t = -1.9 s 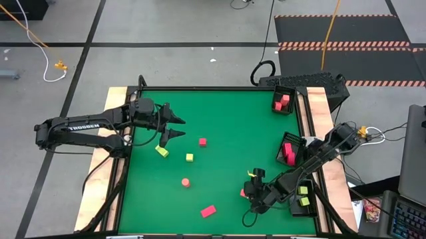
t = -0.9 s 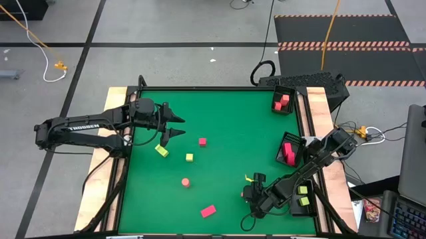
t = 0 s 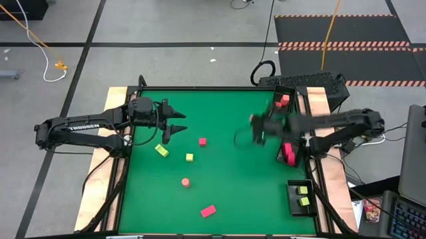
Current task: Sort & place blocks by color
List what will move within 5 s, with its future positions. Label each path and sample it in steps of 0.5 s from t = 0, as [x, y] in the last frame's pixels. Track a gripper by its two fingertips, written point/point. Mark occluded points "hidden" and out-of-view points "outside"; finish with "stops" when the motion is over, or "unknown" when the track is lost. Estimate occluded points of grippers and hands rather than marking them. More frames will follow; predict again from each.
salmon block: [255, 119] [278, 106] hidden hidden hidden [278, 98] stops
long yellow block: [162, 151] [162, 151] [162, 151] [162, 151] hidden hidden hidden hidden hidden hidden [210, 144]
robot's left gripper: [186, 117]/[187, 128] [184, 111]/[187, 121] [184, 111]/[187, 121] [176, 121]/[180, 130] [160, 134]/[168, 140] [163, 146]/[165, 155] [162, 149]/[163, 158] [165, 145]/[167, 155] [180, 152]/[181, 153] [189, 148]/[189, 150] [214, 146]/[215, 148]
robot's right gripper: [256, 120]/[257, 118] [282, 96]/[284, 95] [276, 102]/[282, 99] [249, 111]/[253, 106] [230, 135]/[231, 126] [231, 147]/[231, 137] [233, 150]/[233, 140] [236, 158]/[235, 149] stops

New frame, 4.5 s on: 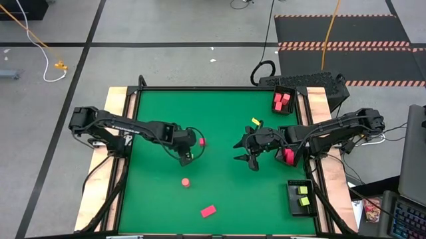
long yellow block: hidden [210, 144] [222, 143] [224, 144] [224, 144] [227, 146] [241, 156] [260, 169] [301, 193] [297, 198] [297, 203]
robot's left gripper: [189, 148]/[189, 150] [214, 146]/[215, 148] [225, 145]/[225, 147] [228, 145]/[227, 146] [228, 144]/[228, 145] [227, 143]/[227, 145] [219, 133]/[218, 139] [210, 132]/[210, 139] [210, 129]/[210, 136] [206, 127]/[206, 134] [205, 128]/[205, 135]
robot's right gripper: [233, 158]/[233, 148] [235, 157]/[233, 146] [227, 153]/[226, 142] [221, 152]/[221, 140] [217, 147]/[218, 141] [218, 147]/[218, 145] [224, 148]/[225, 146] [258, 179]/[258, 177] [292, 196]/[293, 195] [300, 198]/[302, 197] [296, 198]/[302, 194]

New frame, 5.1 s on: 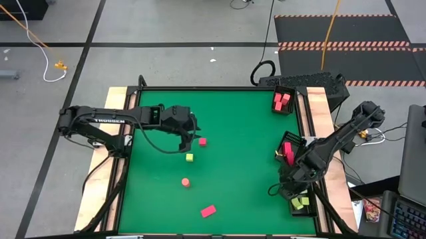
robot's left gripper: [201, 130]/[201, 136] [191, 133]/[192, 140] [194, 140]/[195, 146] [189, 134]/[190, 140] [188, 132]/[189, 138] [190, 129]/[190, 136] [189, 130]/[190, 136] stops
robot's right gripper: [292, 199]/[298, 194] [253, 181]/[253, 174] [230, 169]/[231, 159] [212, 153]/[214, 142] [202, 145]/[205, 135] [201, 143]/[204, 134] [200, 145]/[202, 135] [199, 147]/[201, 137] [201, 143]/[202, 138] [257, 136]/[260, 132] [284, 150]/[287, 146]

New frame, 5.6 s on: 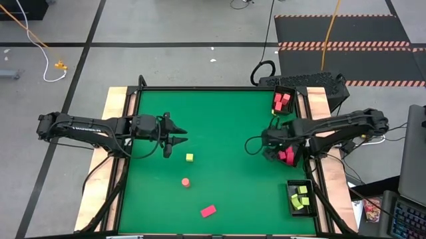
long pink block: [208, 211] [208, 211] [208, 211] [208, 211] [209, 201] [211, 189] hidden hidden [294, 148] stops
robot's left gripper: [187, 133]/[188, 139] [184, 132]/[185, 138] [182, 129]/[184, 135] [180, 141]/[182, 146] [180, 143]/[181, 149] [180, 143]/[182, 149] [181, 143]/[182, 149] [181, 143]/[182, 149] [180, 143]/[181, 149] [182, 142]/[183, 148] [187, 134]/[188, 141]
robot's right gripper: [270, 153]/[279, 143] [233, 185]/[232, 171] [221, 209]/[216, 194] [209, 218]/[203, 203] [209, 209]/[207, 202] [218, 181]/[217, 176] [281, 147]/[285, 143] [287, 150]/[296, 144] [245, 159]/[249, 149] [214, 155]/[216, 144] [210, 153]/[211, 143]

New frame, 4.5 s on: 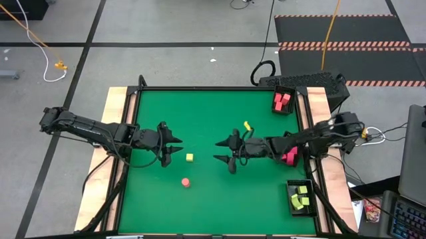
robot's left gripper: [182, 142]/[183, 148] [187, 134]/[188, 141] [191, 124]/[192, 130] [191, 122]/[192, 129] [190, 118]/[191, 125] [190, 118]/[190, 124] [190, 118]/[190, 125] [189, 118]/[190, 125] [184, 118]/[185, 125] stops
robot's right gripper: [214, 155]/[216, 144] [210, 153]/[211, 143] [209, 148]/[211, 138] [204, 152]/[206, 142] [191, 162]/[192, 151] [189, 162]/[190, 152] [190, 162]/[190, 151] [189, 161]/[189, 153] [193, 161]/[194, 156] [221, 171]/[221, 166] [257, 193]/[259, 188]

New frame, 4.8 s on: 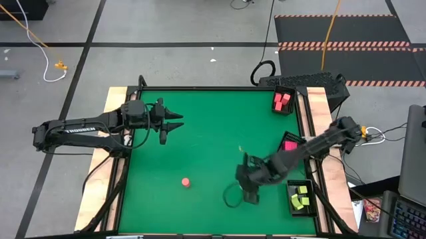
salmon cylinder: [186, 183] [186, 183] [186, 183] [186, 183] [186, 183] [186, 183] [186, 183] [186, 182] [186, 182] [187, 178] [190, 173]
robot's left gripper: [183, 117]/[184, 124] [184, 113]/[185, 119] [184, 109]/[185, 116] [184, 112]/[185, 119] [185, 121]/[186, 127] [184, 118]/[185, 123] stops
robot's right gripper: [243, 185]/[243, 180] [280, 204]/[283, 200] [297, 206]/[302, 202] [288, 201]/[296, 191] [223, 184]/[225, 171] [196, 185]/[196, 172] [187, 185]/[186, 173] [187, 185]/[186, 172] [186, 184]/[187, 172] [185, 185]/[185, 172] [181, 186]/[181, 176]

